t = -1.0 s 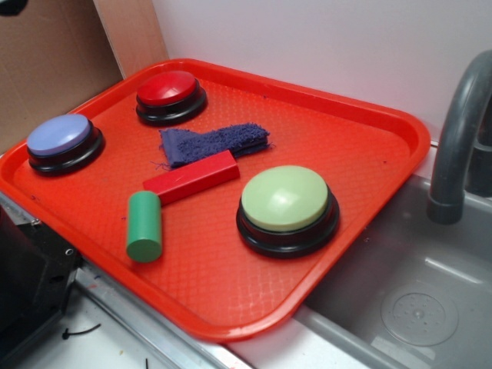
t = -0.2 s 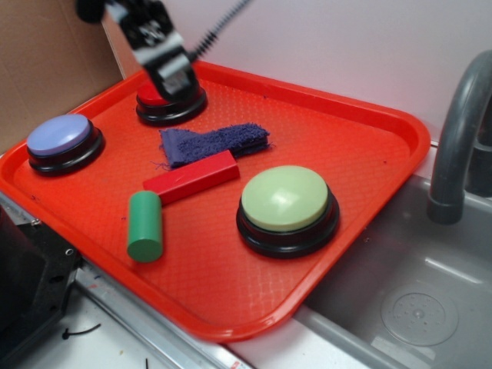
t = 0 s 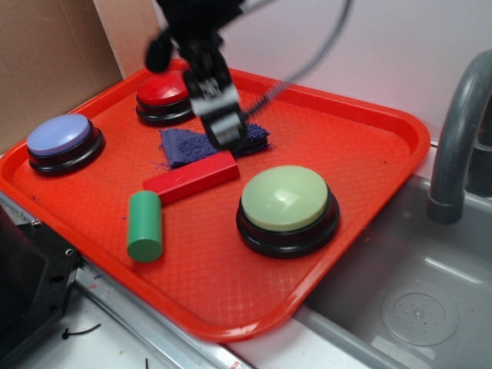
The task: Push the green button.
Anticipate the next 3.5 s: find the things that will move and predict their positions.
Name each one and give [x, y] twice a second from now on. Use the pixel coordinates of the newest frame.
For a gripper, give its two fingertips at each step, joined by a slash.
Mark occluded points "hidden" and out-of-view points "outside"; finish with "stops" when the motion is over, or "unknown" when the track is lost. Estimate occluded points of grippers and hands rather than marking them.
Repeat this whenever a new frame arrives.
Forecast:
robot's right gripper: [211, 102]/[223, 143] [251, 169]/[249, 215] [264, 178]/[261, 224] [264, 183]/[261, 225] [257, 184]/[258, 224] [255, 124]/[254, 167] [204, 68]/[200, 106] [159, 38]/[156, 71]

